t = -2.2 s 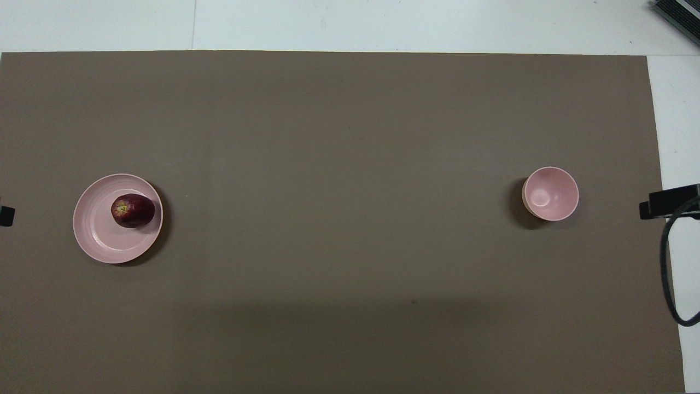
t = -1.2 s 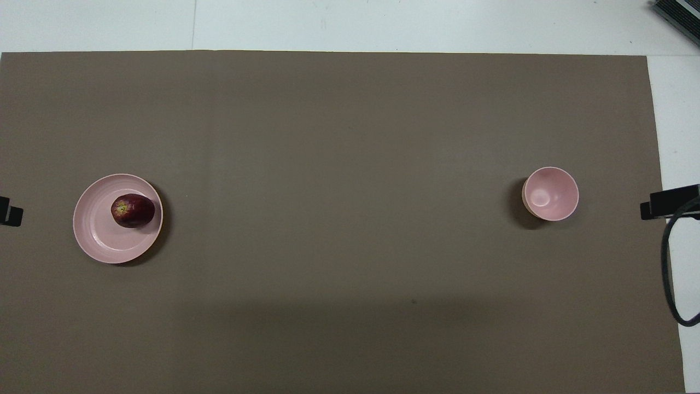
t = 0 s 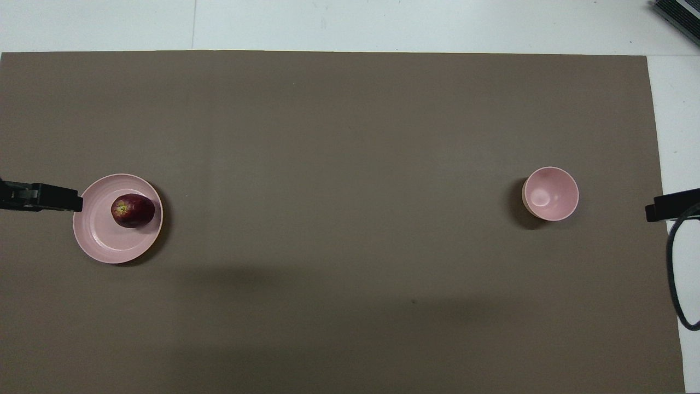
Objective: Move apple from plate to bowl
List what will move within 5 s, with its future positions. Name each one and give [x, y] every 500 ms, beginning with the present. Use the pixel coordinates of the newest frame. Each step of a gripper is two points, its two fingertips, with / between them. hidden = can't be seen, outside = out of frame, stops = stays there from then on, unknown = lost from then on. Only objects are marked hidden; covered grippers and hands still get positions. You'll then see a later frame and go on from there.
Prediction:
dark red apple: [132, 210] [132, 210] [132, 210] [132, 210] [132, 209] [127, 202] [156, 201] [210, 204] [286, 206] [342, 215] [390, 207]
robot's left gripper: [75, 202]/[15, 201] [104, 202]/[54, 198] [129, 201]/[84, 197] [144, 203]/[103, 200] [144, 206]/[106, 203] [139, 198]/[108, 195] [145, 197]/[113, 193] [229, 203]/[199, 201] [300, 201]/[272, 203] [354, 207]/[324, 211] [401, 198]/[372, 208]
robot's right gripper: outside/[653, 214] outside/[653, 214] outside/[653, 214] outside/[655, 214] outside/[654, 215] outside/[654, 215] outside/[651, 216] outside/[647, 229] [634, 253]/[584, 238] [587, 262]/[547, 232] [534, 253]/[505, 209]

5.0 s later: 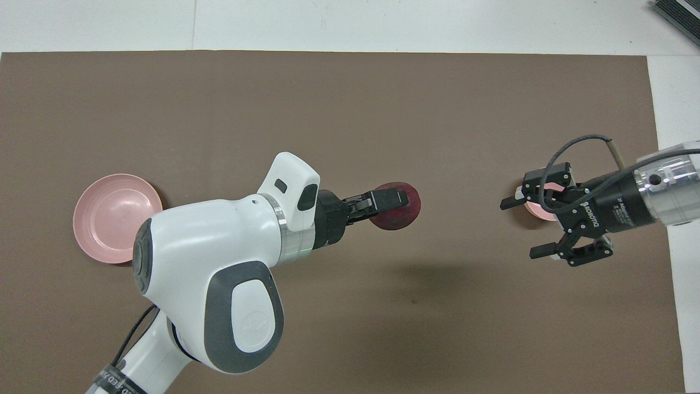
dark red apple: [395, 206] [418, 199] [427, 199] [427, 200] [427, 200] [427, 201] [427, 202] [429, 204] [464, 202] [512, 209] [549, 205]
robot's left gripper: [403, 195]/[374, 206] [432, 187]/[403, 199] [436, 188]/[407, 201] [436, 190]/[406, 202] [436, 190]/[407, 202] [436, 190]/[407, 202] [436, 192]/[407, 204] [431, 187]/[394, 205] [403, 198]/[362, 210] [294, 212]/[249, 214] [199, 178]/[149, 180]
robot's right gripper: [529, 251]/[502, 207] [502, 230]/[483, 178] [464, 223]/[445, 170] [450, 223]/[431, 169] [440, 227]/[420, 173] [432, 232]/[410, 179] [428, 227]/[410, 184] [428, 228]/[411, 185] [457, 227]/[439, 185] [516, 228]/[493, 193] [563, 217]/[533, 197]

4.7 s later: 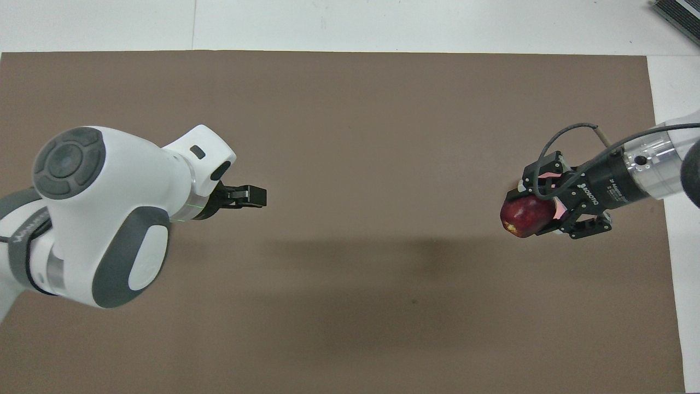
dark red apple: [528, 213] [562, 199] [559, 193] [556, 193] [554, 194] [550, 194] stops
robot's left gripper: [255, 199]/[209, 201] [144, 173]/[88, 171] [54, 190]/outside [48, 191]/outside [43, 197]/outside stops
robot's right gripper: [535, 228]/[509, 199] [574, 206]/[541, 192] [573, 188]/[540, 185] [572, 193]/[540, 194] [570, 191]/[538, 192] [568, 192]/[537, 193] [566, 191]/[535, 192] [565, 192]/[534, 193] [564, 191]/[534, 192] [563, 191]/[533, 192] [568, 189]/[531, 190]

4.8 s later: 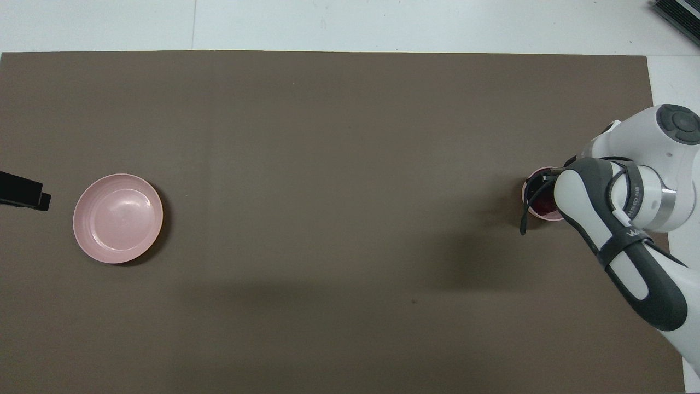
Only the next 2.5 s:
robot's right gripper: [567, 190]/[531, 191] [573, 189]/[535, 190] [596, 179]/[554, 180] [648, 184]/[597, 185] outside/[641, 191] outside/[677, 208]

